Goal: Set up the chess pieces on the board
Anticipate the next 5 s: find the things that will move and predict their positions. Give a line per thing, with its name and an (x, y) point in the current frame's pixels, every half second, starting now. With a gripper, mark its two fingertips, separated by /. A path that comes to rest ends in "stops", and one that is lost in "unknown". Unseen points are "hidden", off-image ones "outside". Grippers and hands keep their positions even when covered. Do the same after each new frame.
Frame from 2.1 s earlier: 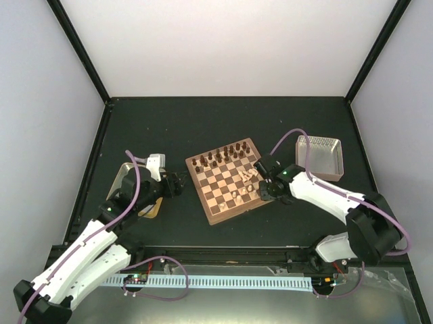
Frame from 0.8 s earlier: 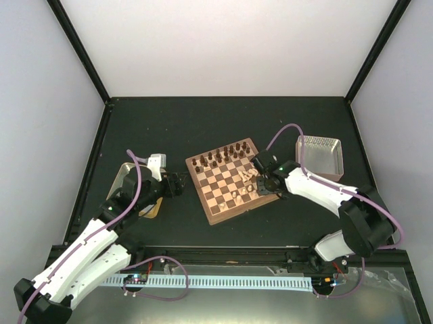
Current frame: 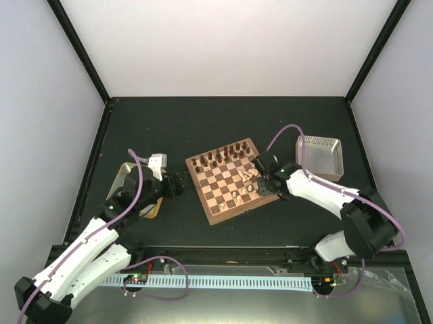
tall white chess piece: (244, 177) (244, 177) (244, 177) hidden hidden hidden (221, 166) (212, 183) (212, 183) (214, 183) hidden
robot's left gripper: (171, 175)/(189, 174) (171, 174)/(189, 174) (174, 174)/(192, 174) (175, 175)/(193, 174) (176, 174)/(193, 174) (176, 174)/(193, 174) (184, 171)/(199, 172) (206, 175)/(211, 175) (210, 178)/(212, 179) (208, 177)/(210, 178) (229, 177)/(232, 178)
robot's right gripper: (268, 186)/(271, 185) (266, 189)/(274, 187) (251, 167)/(257, 166) (241, 176)/(246, 175) (241, 180)/(245, 179) (238, 178)/(242, 177) (223, 173)/(226, 171) (212, 188)/(213, 186) (212, 189)/(213, 186) (219, 186)/(225, 177) (270, 167)/(284, 169)

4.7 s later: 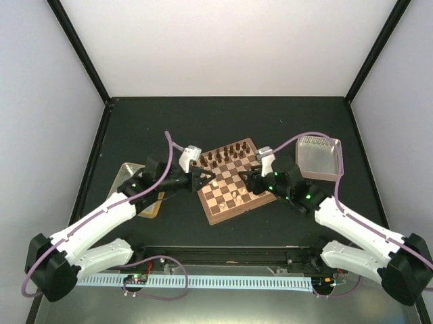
robot's left gripper: (212, 175)/(214, 176) (240, 185)/(243, 187) (250, 193)/(252, 196) (251, 190)/(253, 193) (247, 192)/(251, 196) (247, 192)/(250, 195) (247, 191)/(250, 195) (248, 188)/(252, 192) (247, 187)/(253, 193) (247, 187)/(255, 195) (245, 192)/(253, 199)
robot's right gripper: (239, 173)/(251, 168) (284, 168)/(298, 173) stops

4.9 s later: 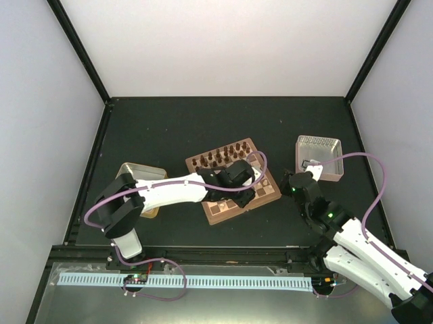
robot's left gripper: (246, 191)/(253, 198) (245, 193)/(250, 198) (245, 192)/(248, 195) (243, 190)/(250, 196) (234, 167)/(245, 174) (179, 156)/(194, 158) (176, 160)/(190, 161) (177, 160)/(191, 161) (177, 160)/(192, 161) (186, 160)/(199, 163) (208, 170)/(212, 173)
robot's right gripper: (284, 171)/(298, 176) (285, 171)/(299, 175) (285, 171)/(298, 175) (285, 171)/(298, 175) (274, 168)/(288, 171) (244, 170)/(252, 169) (244, 175)/(249, 174) (245, 177)/(250, 176) (242, 175)/(244, 174) (217, 166)/(218, 164) (210, 180)/(210, 178)

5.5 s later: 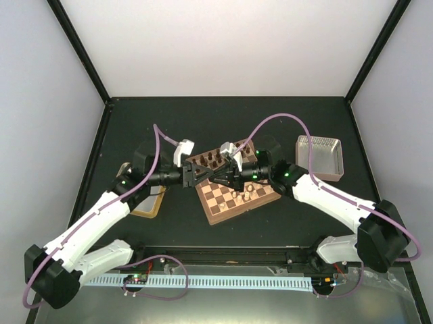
robot's left gripper: (209, 172)/(213, 173) (211, 172)/(214, 172) (212, 172)/(213, 172) (209, 176)/(211, 176) (217, 193)/(219, 194) (223, 189)/(225, 190) (226, 190)/(230, 192) (226, 192)/(230, 194) (226, 187)/(231, 190) (226, 193)/(232, 196) (227, 194)/(231, 197)
robot's right gripper: (210, 178)/(210, 176) (211, 178)/(212, 176) (212, 177)/(213, 175) (224, 181)/(233, 171) (257, 165)/(273, 165) (258, 166)/(274, 167) (258, 167)/(274, 168) (258, 167)/(274, 168) (256, 162)/(271, 164) (253, 165)/(267, 167) (253, 165)/(267, 167)

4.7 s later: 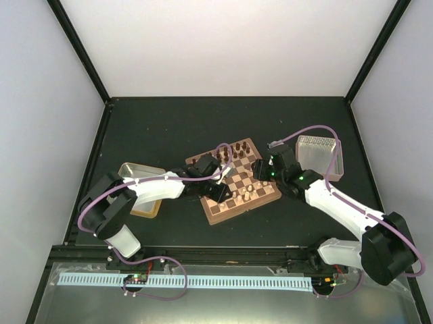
white chess bishop: (252, 172) (252, 172) hidden hidden hidden hidden hidden hidden hidden hidden (215, 171)
robot's left gripper: (227, 194)/(231, 196) (226, 194)/(232, 197) (220, 175)/(228, 179) (215, 172)/(224, 175) (214, 172)/(223, 175) (213, 172)/(222, 175) (212, 172)/(221, 174) (212, 172)/(220, 175) (210, 172)/(219, 175) (200, 168)/(211, 170) (198, 166)/(209, 164)
robot's right gripper: (253, 165)/(267, 167) (253, 166)/(266, 167) (250, 172)/(256, 171) (248, 174)/(254, 173) (245, 173)/(253, 172) (242, 170)/(251, 169) (240, 172)/(249, 169) (237, 173)/(246, 170) (239, 175)/(245, 172) (241, 174)/(244, 172) (222, 170)/(224, 168)

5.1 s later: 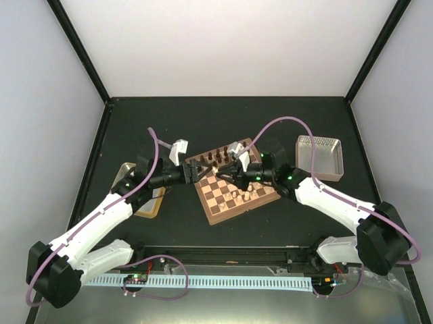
white chess bishop: (215, 171) (210, 180) (210, 180) (206, 180) hidden hidden hidden hidden hidden (231, 202) (231, 202)
robot's left gripper: (201, 169)/(211, 167) (209, 174)/(213, 174) (209, 177)/(211, 177) (202, 177)/(205, 177) (222, 187)/(224, 189) (230, 202)/(232, 204) (232, 200)/(235, 202) (231, 200)/(233, 202) (229, 198)/(235, 204) (222, 179)/(231, 185) (198, 171)/(208, 174)
robot's right gripper: (217, 175)/(218, 172) (212, 182)/(213, 179) (212, 183)/(214, 176) (231, 170)/(243, 162) (267, 159)/(283, 162) (270, 160)/(287, 163) (272, 160)/(289, 164) (272, 160)/(289, 164) (272, 160)/(289, 164) (264, 158)/(280, 160) (253, 163)/(259, 163)

